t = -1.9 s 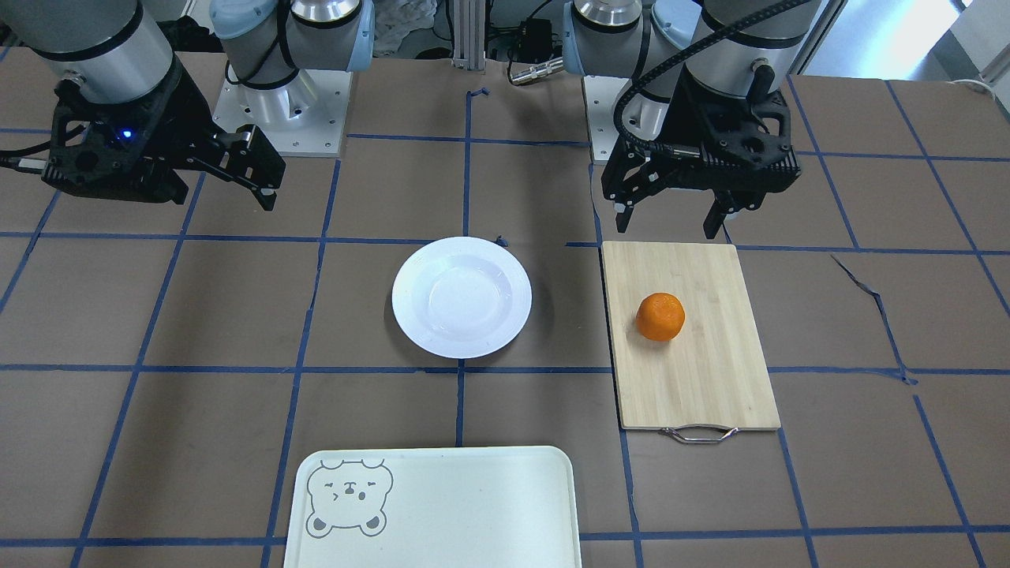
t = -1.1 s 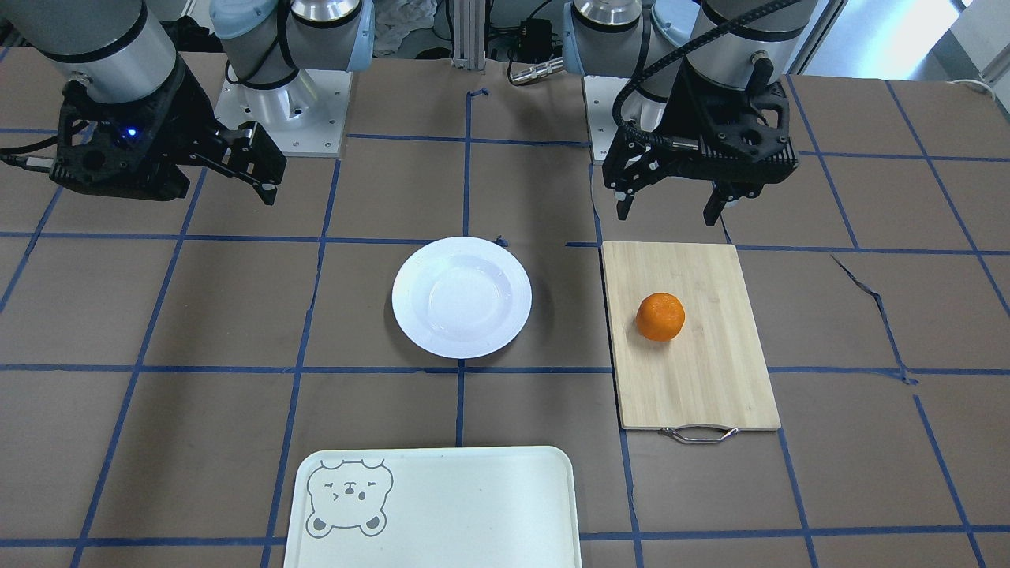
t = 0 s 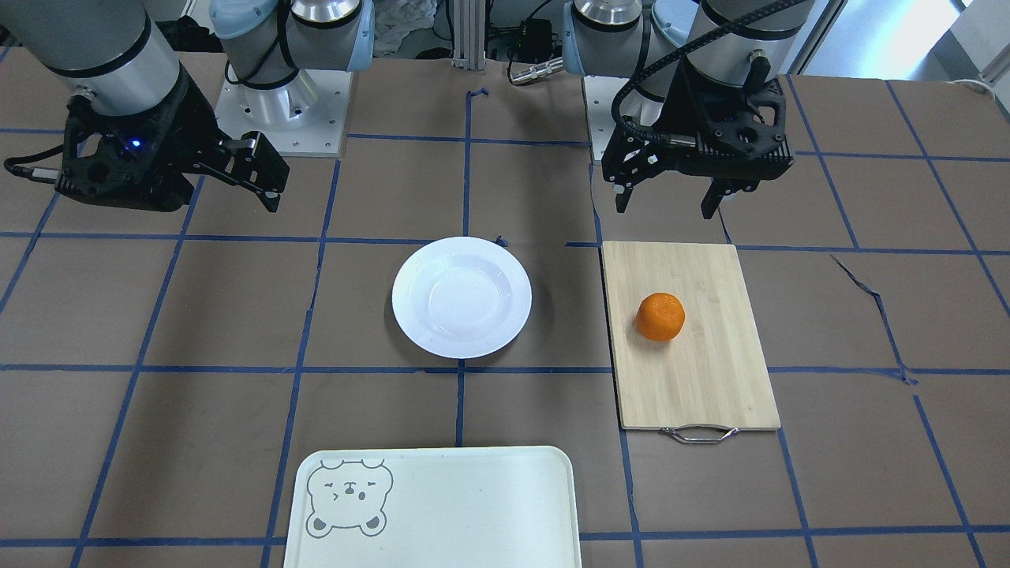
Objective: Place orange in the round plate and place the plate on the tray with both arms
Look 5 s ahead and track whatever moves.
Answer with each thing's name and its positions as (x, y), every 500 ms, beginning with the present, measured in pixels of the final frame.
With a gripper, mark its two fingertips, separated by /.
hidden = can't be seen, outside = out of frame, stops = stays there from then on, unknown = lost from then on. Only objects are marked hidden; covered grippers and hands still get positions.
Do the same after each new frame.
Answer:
orange: (660, 317) (660, 317) (660, 317) (660, 317) (660, 317) (660, 317) (660, 317) (628, 312) (565, 303) (501, 293) (469, 290)
robot's left gripper: (703, 209)/(625, 206) (703, 209)/(625, 205) (704, 209)/(625, 205) (704, 209)/(625, 206) (704, 227)/(629, 225) (692, 279)/(631, 281) (693, 294)/(638, 297) (680, 302)/(643, 305) (613, 291)/(577, 295) (508, 263)/(473, 273) (488, 262)/(445, 276)
robot's right gripper: (273, 205)/(194, 197) (272, 205)/(193, 198) (272, 206)/(193, 200) (266, 205)/(186, 197) (263, 205)/(183, 198) (263, 203)/(182, 195) (265, 203)/(184, 196) (268, 207)/(188, 200) (271, 207)/(191, 201) (272, 213)/(192, 208) (269, 233)/(190, 227)

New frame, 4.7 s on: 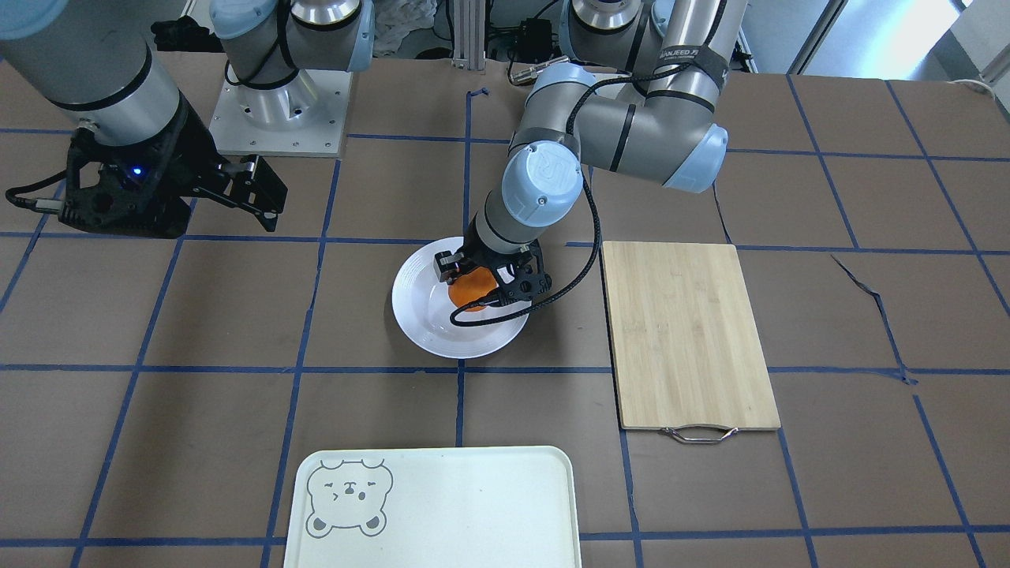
orange: (470, 289) (467, 292) (464, 295) (462, 297) (462, 297) (462, 297) (462, 297) (462, 298) (461, 300) (460, 306) (459, 312)
robot's left gripper: (485, 263)/(451, 274) (516, 270)/(461, 281) (608, 262)/(535, 265) (643, 234)/(560, 229) (705, 213)/(624, 212) (728, 212)/(647, 209) (728, 212)/(647, 208) (729, 211)/(648, 207) (730, 202)/(649, 199) stops
robot's right gripper: (270, 224)/(191, 218) (268, 234)/(189, 228) (280, 253)/(205, 248) (341, 298)/(280, 298) (384, 316)/(333, 324) (397, 317)/(350, 330) (421, 309)/(378, 324) (432, 308)/(398, 321) (428, 309)/(406, 317) (418, 312)/(415, 313) (417, 317)/(415, 318)

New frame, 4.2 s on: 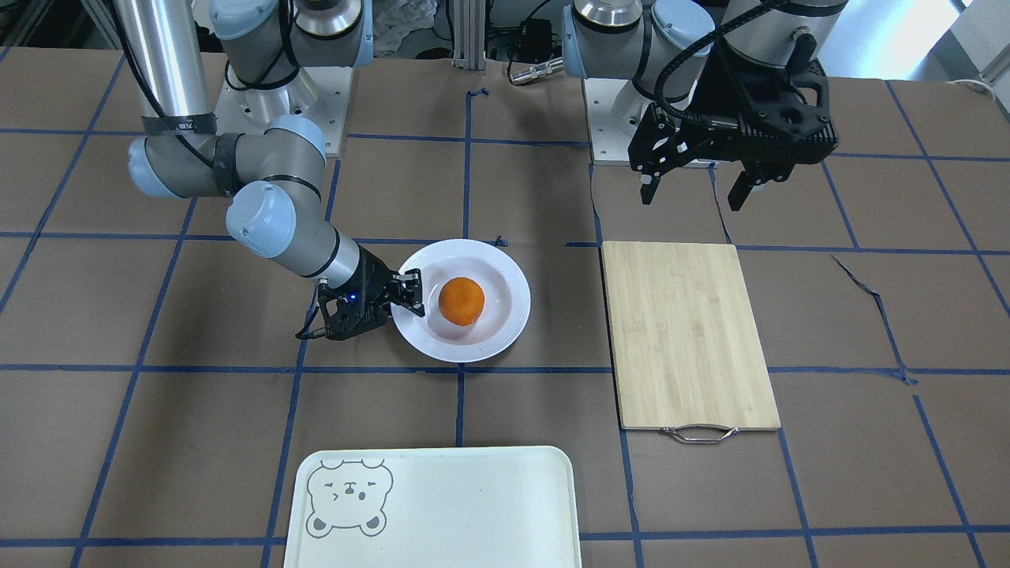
orange: (461, 301) (460, 308) (458, 315) (455, 342) (447, 421) (443, 506) (444, 530) (453, 534) stops
round white plate: (461, 300) (459, 308) (457, 316) (454, 343) (446, 419) (442, 496) (446, 517) (454, 519) stops
robot's right gripper: (423, 310)/(412, 314) (417, 313)/(414, 314) (418, 321)/(416, 323) (412, 337)/(410, 338) (398, 423)/(396, 423) (393, 511)/(390, 511) (397, 525)/(394, 525) (398, 528)/(375, 529) (361, 499)/(307, 498) (291, 391)/(221, 386) (247, 260)/(166, 251)

